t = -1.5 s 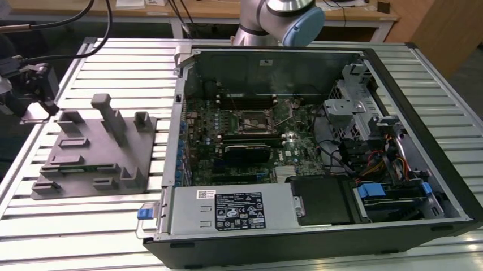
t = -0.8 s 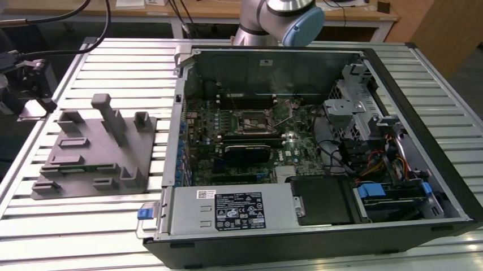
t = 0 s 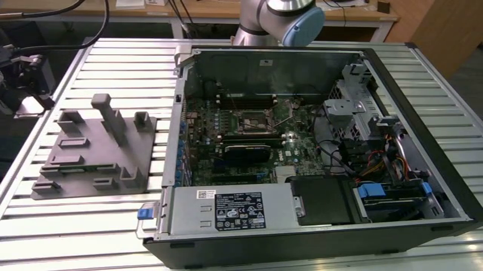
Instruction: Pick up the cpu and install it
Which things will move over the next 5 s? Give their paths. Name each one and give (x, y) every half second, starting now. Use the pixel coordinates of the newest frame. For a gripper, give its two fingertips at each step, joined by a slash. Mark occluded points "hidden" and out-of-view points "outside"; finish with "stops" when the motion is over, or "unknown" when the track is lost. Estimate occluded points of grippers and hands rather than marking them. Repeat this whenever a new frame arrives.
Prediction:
silver CPU chip: (29, 107) (28, 105) (26, 103) (24, 101) (23, 99) (21, 98) (19, 95) (16, 91) (13, 87) (10, 84) (7, 80)
gripper: (54, 113)/(27, 114) (53, 111)/(26, 112) (51, 110)/(25, 111) (50, 108)/(23, 109) (49, 106)/(22, 108) (47, 104)/(20, 105) (45, 101)/(17, 103) (42, 98)/(14, 99) (40, 95)/(12, 96) (38, 92)/(9, 93) (35, 88)/(5, 89)

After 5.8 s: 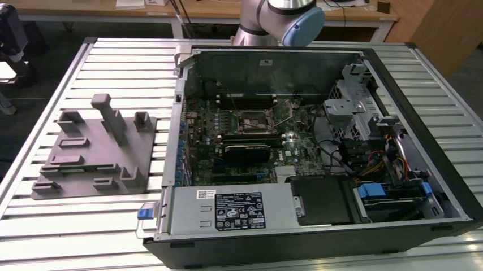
silver CPU chip: (1, 72) (1, 69) (1, 67) (1, 67) (2, 66) (5, 66) (8, 66) (12, 66) (17, 66) (20, 66) (25, 66)
gripper: (30, 81)/outside (26, 77)/outside (26, 76)/outside (27, 76)/outside (29, 76)/outside (32, 76)/(1, 77) (36, 76)/(6, 77) (40, 76)/(9, 77) (44, 76)/(14, 77) (49, 75)/(19, 77) (53, 75)/(23, 76)

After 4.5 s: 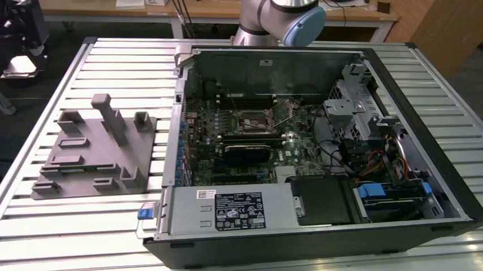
silver CPU chip: (20, 66) (25, 66) (29, 66) (33, 66) (37, 66) (41, 66) (44, 66) (47, 66) (51, 66) (54, 66) (58, 66)
gripper: (49, 75)/(19, 77) (53, 75)/(23, 76) (57, 75)/(26, 76) (60, 75)/(30, 76) (64, 75)/(34, 76) (68, 75)/(37, 76) (70, 75)/(40, 76) (74, 75)/(44, 76) (77, 75)/(47, 76) (80, 75)/(50, 76) (84, 75)/(54, 76)

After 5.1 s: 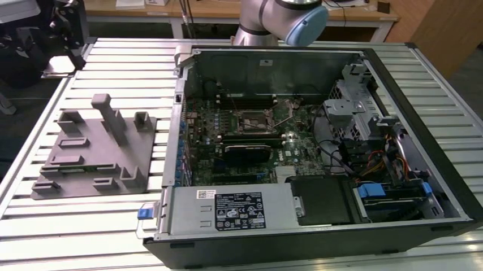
silver CPU chip: (59, 66) (63, 66) (66, 66) (70, 66) (75, 66) (80, 66) (84, 66) (87, 66) (91, 66) (94, 66) (97, 66)
gripper: (85, 75)/(55, 76) (88, 75)/(59, 76) (91, 75)/(62, 76) (95, 75)/(65, 76) (99, 75)/(70, 76) (104, 75)/(74, 76) (108, 75)/(78, 76) (110, 75)/(81, 76) (113, 75)/(83, 76) (116, 75)/(86, 76) (119, 75)/(90, 76)

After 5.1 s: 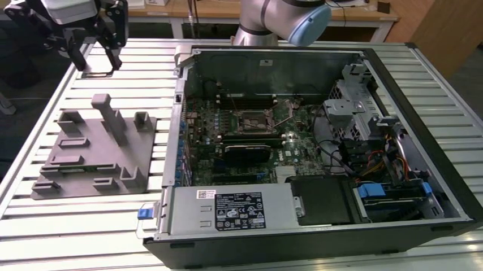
silver CPU chip: (97, 66) (100, 66) (102, 66) (105, 66) (107, 66) (111, 66) (115, 66) (118, 66) (121, 66) (125, 66) (128, 65)
gripper: (120, 75)/(91, 76) (123, 75)/(94, 76) (125, 75)/(96, 76) (126, 75)/(97, 76) (129, 75)/(100, 76) (132, 75)/(103, 76) (136, 75)/(107, 76) (139, 75)/(111, 76) (142, 75)/(113, 76) (145, 75)/(116, 75) (148, 75)/(120, 75)

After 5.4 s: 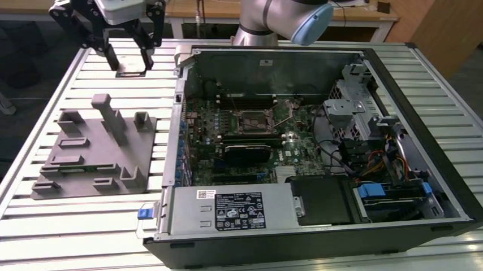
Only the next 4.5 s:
silver CPU chip: (131, 65) (137, 65) (142, 64) (147, 64) (152, 64) (158, 64) (162, 64) (171, 63) (177, 63) (180, 63)
gripper: (151, 74)/(122, 75) (155, 74)/(127, 75) (159, 73)/(131, 74) (165, 72)/(137, 73) (170, 72)/(143, 73) (176, 72)/(148, 73) (181, 72)/(153, 73) (189, 72)/(162, 73) (194, 72)/(167, 73) (199, 72)/(172, 73)

